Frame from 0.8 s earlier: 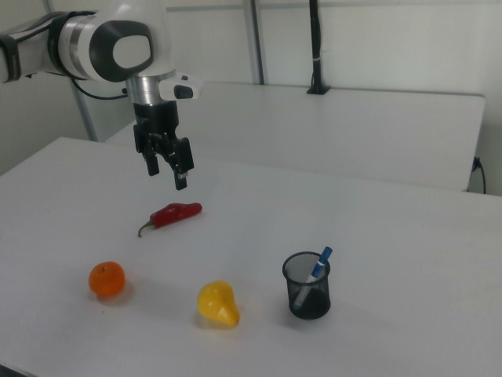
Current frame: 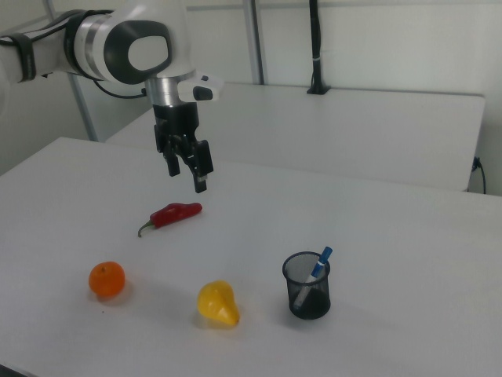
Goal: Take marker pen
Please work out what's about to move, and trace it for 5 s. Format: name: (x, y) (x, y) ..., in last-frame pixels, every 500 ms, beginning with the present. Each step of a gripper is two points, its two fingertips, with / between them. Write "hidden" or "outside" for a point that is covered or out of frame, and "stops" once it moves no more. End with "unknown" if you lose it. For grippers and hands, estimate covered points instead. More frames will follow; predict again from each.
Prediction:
blue and white marker pen: (313, 277) (313, 277) (313, 277) (313, 277) (313, 277) (314, 272) (317, 252) (301, 234) (257, 218) (212, 203) (174, 205)
gripper: (201, 191)/(177, 176) (247, 195)/(223, 176) (310, 221)/(286, 199) (346, 243)/(319, 219) (344, 262)/(319, 239) (335, 265)/(326, 256) (336, 254)/(331, 250) (334, 190)/(328, 185) (282, 164)/(277, 160) (228, 166)/(224, 162) (191, 183)/(186, 180)

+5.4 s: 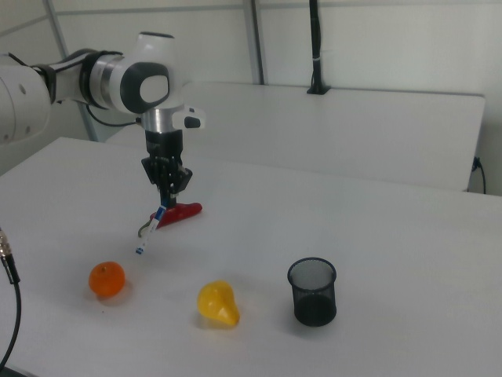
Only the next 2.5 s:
blue and white marker pen: (154, 225) (153, 247) (153, 266) stops
gripper: (172, 205)/(167, 203) (170, 232)/(164, 231) (169, 245)/(164, 244) (181, 244)/(160, 241) (188, 234)/(161, 229) (200, 201)/(174, 193)

